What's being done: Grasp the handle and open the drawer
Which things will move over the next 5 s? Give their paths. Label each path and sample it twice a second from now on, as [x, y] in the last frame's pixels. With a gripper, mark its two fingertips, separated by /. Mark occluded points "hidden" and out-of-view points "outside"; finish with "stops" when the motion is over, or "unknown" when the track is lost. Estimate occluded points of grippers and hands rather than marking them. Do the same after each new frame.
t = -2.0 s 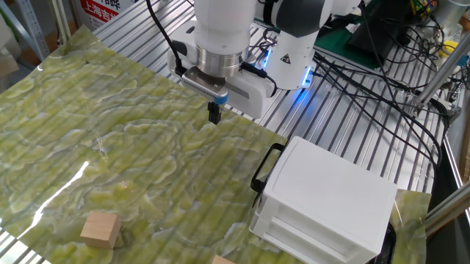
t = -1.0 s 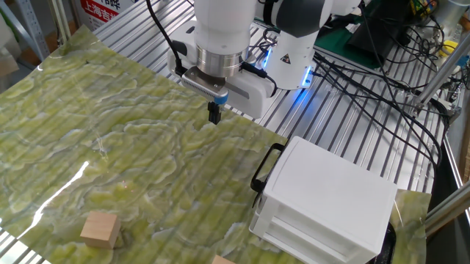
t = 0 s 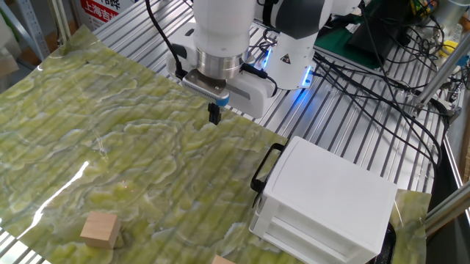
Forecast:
gripper: [214, 122]/[214, 122] [213, 125]/[213, 125] [211, 128]/[211, 128] [219, 129]/[219, 129] [223, 143]/[223, 143] [221, 147]/[221, 147] [222, 147]/[222, 147] [222, 147]/[222, 147] [223, 146]/[223, 146] [224, 146]/[224, 146] [240, 152]/[240, 152]

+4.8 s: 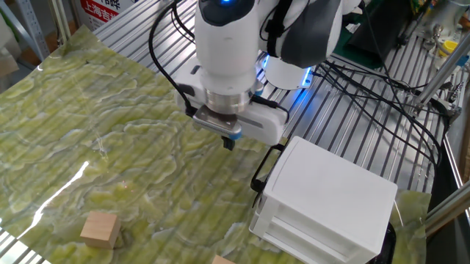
gripper: [230, 148]/[230, 148] [246, 153]/[246, 153] [246, 156]/[246, 156] [246, 156]/[246, 156] [246, 156]/[246, 156] [230, 149]/[264, 166] [236, 152]/[269, 171] [236, 152]/[269, 171] [235, 151]/[268, 171] [227, 151]/[260, 171] [227, 153]/[260, 171]

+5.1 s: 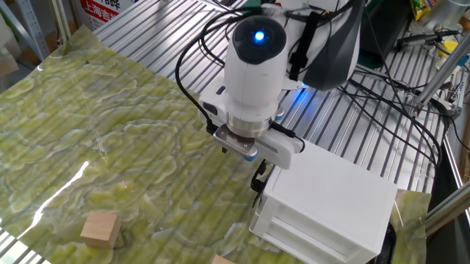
white plastic drawer with black handle: [323, 195] [323, 195] [323, 195] [321, 195] [318, 194] [312, 191] [303, 187] [294, 183] [283, 177] [271, 172] [262, 168]
gripper: [227, 153]/[260, 171] [229, 153]/[261, 170] [228, 156]/[259, 174] [227, 157]/[258, 175] [223, 158]/[254, 175] [215, 156]/[246, 174] [208, 154]/[239, 171] [197, 152]/[229, 168] [185, 146]/[216, 162] [175, 141]/[206, 156] [167, 138]/[199, 153]

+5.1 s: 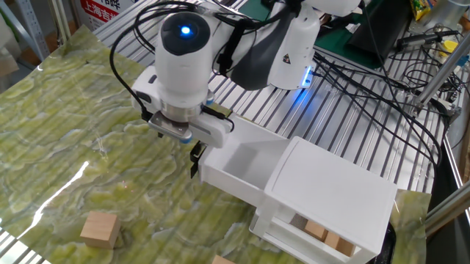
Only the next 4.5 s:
gripper: [163, 137]/[195, 151] [161, 136]/[193, 151] [171, 136]/[204, 151] [167, 126]/[201, 141] [167, 118]/[202, 133] [177, 103]/[212, 118] [186, 94]/[221, 110] [186, 94]/[221, 110] [186, 94]/[221, 110] [214, 101]/[214, 101]

